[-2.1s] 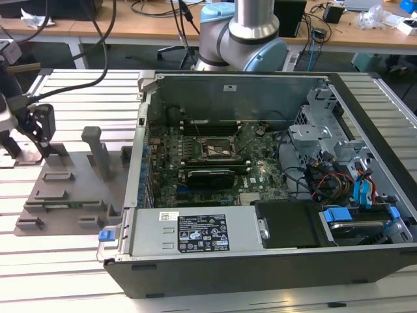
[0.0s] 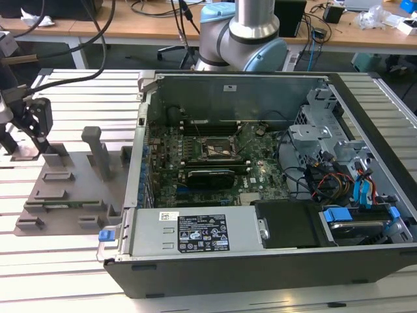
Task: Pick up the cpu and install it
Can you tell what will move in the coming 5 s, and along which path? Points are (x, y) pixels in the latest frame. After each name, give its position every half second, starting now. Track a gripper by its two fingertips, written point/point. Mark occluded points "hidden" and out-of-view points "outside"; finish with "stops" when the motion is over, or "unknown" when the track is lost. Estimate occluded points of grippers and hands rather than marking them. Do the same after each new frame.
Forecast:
silver square CPU: (26, 151) (23, 147) (21, 143) (17, 137) (13, 132) (9, 126) (5, 119) (1, 111) (0, 104) (0, 99) (0, 95)
gripper: (48, 151)/(22, 153) (47, 150)/(21, 151) (43, 144)/(16, 145) (37, 134)/(9, 135) (35, 132)/(7, 133) (32, 127)/(4, 128) (27, 118)/outside (23, 113)/outside (21, 108)/outside (18, 104)/outside (15, 99)/outside

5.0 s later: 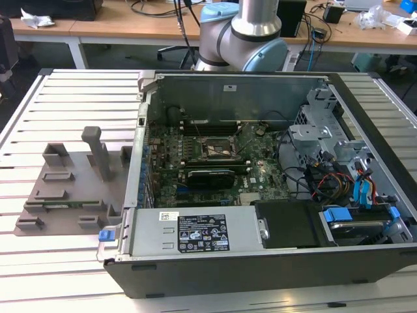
silver square CPU: (0, 95) (0, 94) (3, 94) (9, 93) (15, 93) (21, 93) (28, 93) (37, 93) (44, 93) (51, 93) (58, 93)
gripper: (15, 99)/outside (16, 98)/outside (20, 98)/outside (34, 98)/(3, 99) (42, 98)/(11, 99) (48, 98)/(17, 99) (55, 98)/(24, 98) (63, 97)/(32, 98) (69, 97)/(39, 98) (77, 97)/(46, 98) (82, 97)/(51, 98)

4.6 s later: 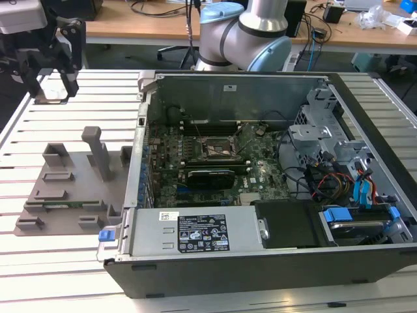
silver square CPU: (53, 93) (60, 93) (66, 93) (72, 93) (78, 93) (84, 93) (92, 93) (98, 92) (104, 92) (110, 91) (116, 91)
gripper: (78, 97)/(47, 98) (83, 97)/(53, 98) (89, 97)/(59, 98) (95, 97)/(65, 98) (100, 97)/(70, 98) (107, 97)/(77, 98) (113, 97)/(84, 98) (120, 96)/(90, 97) (125, 96)/(95, 97) (130, 96)/(100, 97) (136, 95)/(107, 96)

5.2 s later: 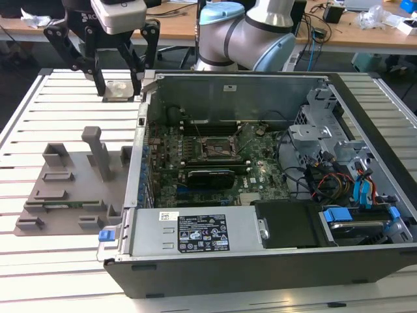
silver square CPU: (119, 91) (124, 90) (130, 90) (136, 89) (140, 89) (143, 90) (145, 90) (149, 91) (156, 91) (163, 91) (168, 92)
gripper: (139, 95)/(110, 96) (144, 95)/(115, 96) (149, 94)/(121, 95) (154, 94)/(126, 95) (158, 93)/(130, 94) (160, 94)/(132, 95) (162, 95)/(135, 96) (165, 94)/(139, 95) (170, 95)/(144, 96) (178, 95)/(152, 96) (184, 95)/(158, 96)

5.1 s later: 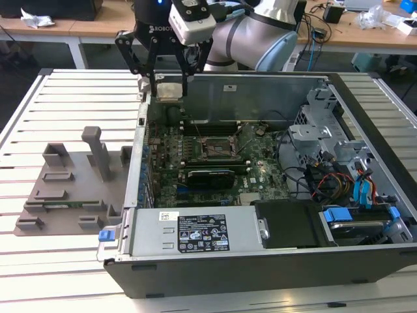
silver square CPU: (169, 92) (173, 92) (174, 93) (175, 94) (175, 95) (175, 96) (175, 97) (175, 98) stops
gripper: (184, 95)/(159, 96) (188, 96)/(162, 97) (189, 97)/(163, 97) (189, 97)/(163, 98) (189, 98)/(163, 99) (189, 99)/(164, 100) (189, 100)/(164, 101) (189, 101)/(164, 102) stops

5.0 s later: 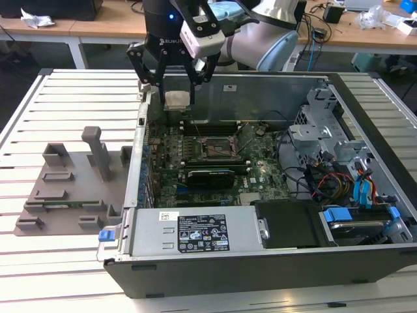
silver square CPU: (177, 100) (179, 100) (180, 100) (181, 100) (184, 100) (188, 100) (191, 102) (195, 103) (197, 104) (199, 104) (200, 105)
gripper: (191, 103)/(167, 104) (193, 103)/(168, 104) (194, 103)/(169, 104) (195, 104)/(170, 105) (195, 103)/(172, 104) (200, 103)/(177, 104) (205, 104)/(182, 105) (208, 105)/(185, 106) (209, 106)/(187, 107) (211, 106)/(189, 107) (213, 107)/(191, 108)

